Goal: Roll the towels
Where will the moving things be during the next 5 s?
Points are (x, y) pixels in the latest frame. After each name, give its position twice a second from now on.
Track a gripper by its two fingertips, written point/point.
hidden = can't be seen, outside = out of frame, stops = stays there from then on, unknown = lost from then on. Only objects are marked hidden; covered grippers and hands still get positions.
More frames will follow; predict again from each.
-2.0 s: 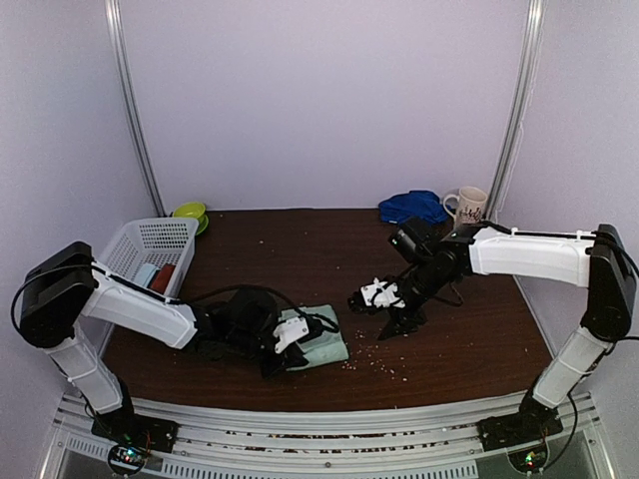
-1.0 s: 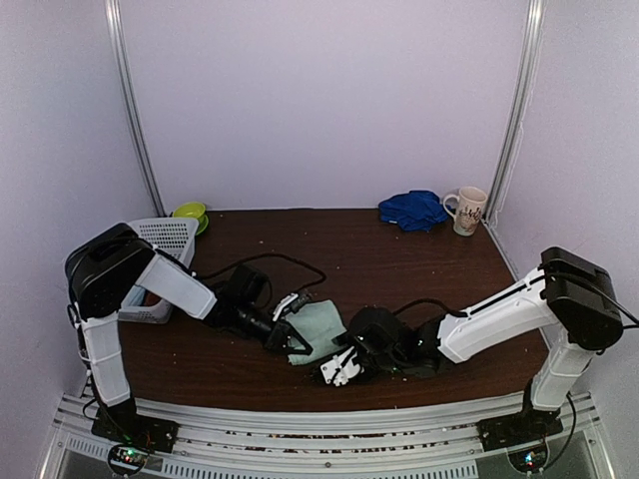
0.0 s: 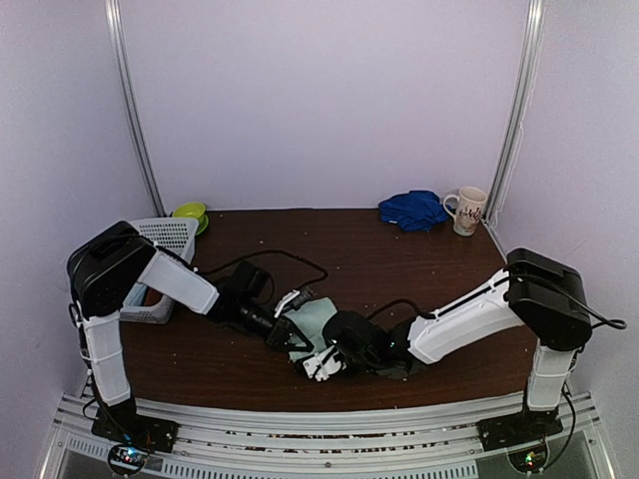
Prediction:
light green towel: (310, 329) (310, 332) (310, 336) (310, 337) (310, 336) (310, 336) (311, 336) (317, 335) (319, 335) (327, 328) (329, 326)
robot's left gripper: (310, 347)/(311, 349) (280, 311)/(288, 322) (266, 325)/(275, 345) (272, 340)/(280, 364) (296, 351)/(301, 376) (300, 342)/(305, 365) (304, 350)/(305, 352) (311, 353)/(311, 355) (310, 348)/(311, 350) (320, 341)/(321, 342) (323, 338)/(324, 339)
robot's right gripper: (330, 344)/(329, 342) (328, 352)/(327, 349) (324, 354)/(323, 351) (325, 350)/(324, 348) (324, 350)/(324, 348) (325, 351)/(324, 350) (325, 352)/(324, 350) (356, 340)/(350, 308) (401, 302)/(409, 254) (395, 359)/(386, 314) (358, 362)/(349, 331)

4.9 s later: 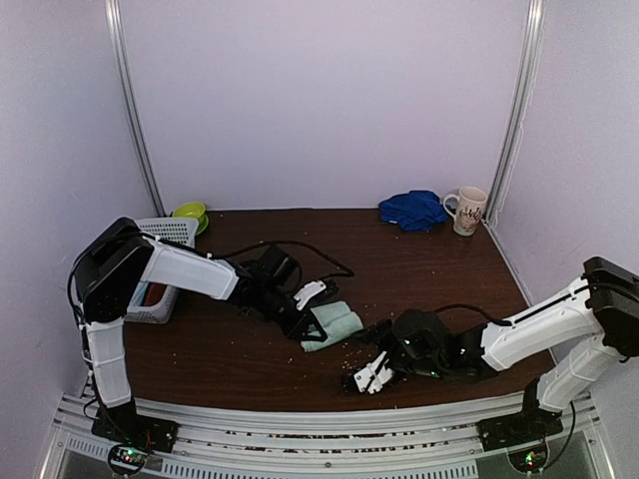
light green towel: (329, 326) (329, 326) (328, 325) (325, 324) (318, 328) (315, 333) stops
robot's left gripper: (323, 338)/(324, 339) (322, 338)/(323, 339) (322, 338)/(323, 339) (317, 336)/(321, 339) (287, 318)/(298, 330) (259, 305)/(274, 324) (259, 311)/(274, 332) (275, 342)/(286, 367) (297, 347)/(306, 373) (297, 339)/(307, 362) (305, 348)/(306, 353)
robot's right gripper: (364, 366)/(353, 336) (352, 353)/(345, 325) (338, 340)/(335, 325) (334, 333)/(333, 327) (329, 336)/(328, 330) (325, 347)/(323, 341) stops

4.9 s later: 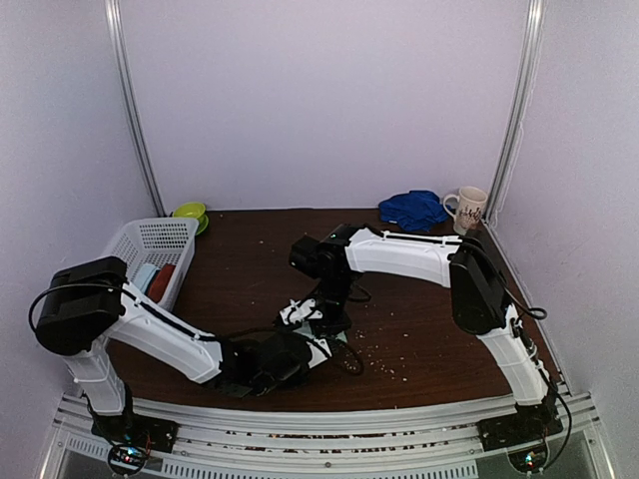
light green towel: (313, 336) (321, 334) (352, 321) (362, 319) (370, 315) (373, 310) (374, 306) (370, 305) (367, 303) (366, 293) (365, 279)
robot's left gripper: (304, 348)/(306, 354) (313, 346)/(315, 348) (341, 337)/(343, 339) (361, 334)/(363, 334) (366, 326)/(367, 326) (371, 319)/(372, 319) (374, 316)/(375, 315) (370, 314)/(371, 314) (363, 315)/(368, 312) (323, 280)/(349, 279) (341, 270)/(355, 272)
robot's right gripper: (323, 348)/(321, 343) (338, 354)/(328, 326) (374, 287)/(393, 262) (382, 285)/(403, 282) (378, 291)/(397, 294) (376, 301)/(392, 307) (371, 300)/(383, 307) (367, 302)/(373, 306) (366, 304)/(367, 305) (368, 278)/(369, 278) (366, 273)/(365, 272)

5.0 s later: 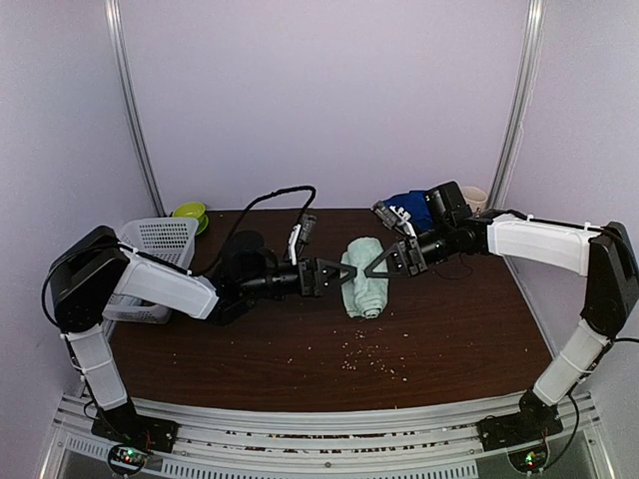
light green towel: (364, 278) (363, 278) (367, 267) (363, 274) (360, 278) (361, 278) (361, 278) (357, 276) (317, 264) (185, 196) (139, 220)
robot's left gripper: (343, 270)/(355, 272) (368, 279)/(378, 284) (367, 284)/(382, 287) (364, 287)/(384, 293) (370, 284)/(376, 294) (370, 291)/(375, 297) (366, 286)/(379, 290) (367, 289)/(371, 290) (328, 277)/(333, 279) (191, 206)/(196, 206) (138, 233)/(144, 233)
robot's right gripper: (366, 273)/(365, 273) (364, 273)/(364, 272) (366, 262)/(368, 261) (361, 270)/(363, 269) (358, 278)/(358, 277) (359, 280)/(360, 278) (360, 273)/(362, 271) (359, 273)/(364, 270) (371, 257)/(394, 247) (377, 248)/(401, 238) (381, 248)/(404, 238)

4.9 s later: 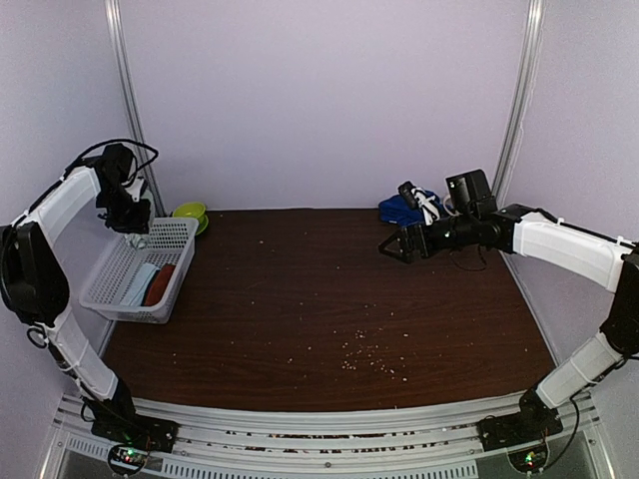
light green towel: (141, 218) (127, 241) (123, 271) (122, 280) (120, 285) stops
robot's left gripper: (141, 232)/(147, 232) (128, 251)/(134, 252) (124, 277)/(129, 278) (126, 293)/(130, 294) (120, 296)/(133, 298) (115, 297)/(130, 301) (107, 299)/(127, 304) (92, 287)/(123, 296) (82, 225)/(115, 229) (164, 187)/(199, 197) (243, 231)/(278, 249)
robot's right gripper: (381, 248)/(404, 238) (380, 250)/(401, 240) (378, 251)/(398, 242) (378, 251)/(397, 243) (377, 252)/(396, 243) (376, 253)/(395, 243) (374, 253)/(393, 243) (373, 254)/(392, 244) (376, 252)/(399, 240) (413, 225)/(445, 215) (418, 216)/(450, 206)

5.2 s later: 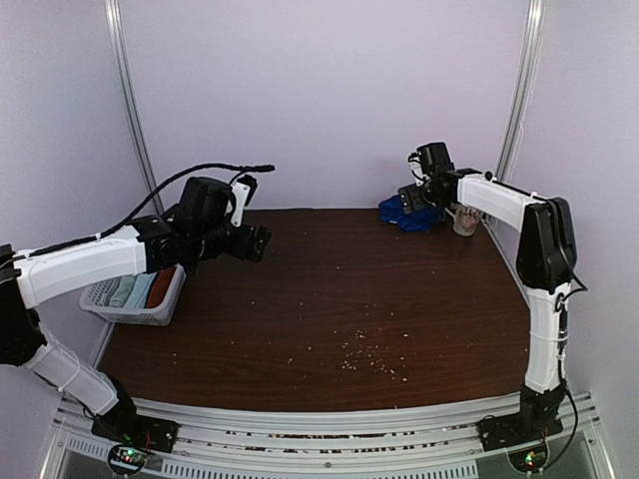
dark blue towel: (413, 210) (413, 210) (413, 210) (412, 210) (401, 229) (391, 250) (395, 272) (399, 295) (417, 300) (435, 303) (436, 303)
robot's left gripper: (231, 221)/(269, 235) (206, 201)/(246, 212) (214, 214)/(252, 230) (213, 215)/(251, 232) (194, 212)/(234, 225) (246, 233)/(275, 257) (266, 241)/(287, 270) (267, 246)/(291, 272) (312, 242)/(340, 264) (334, 291)/(358, 311) (353, 309)/(370, 320)
robot's right gripper: (408, 201)/(439, 192) (405, 215)/(434, 206) (416, 225)/(439, 212) (416, 222)/(417, 222) (396, 206)/(396, 206) (390, 195)/(391, 194) (382, 267)/(381, 267) (439, 204)/(439, 204) (515, 207)/(515, 207) (510, 228)/(510, 228) (511, 228)/(511, 227)

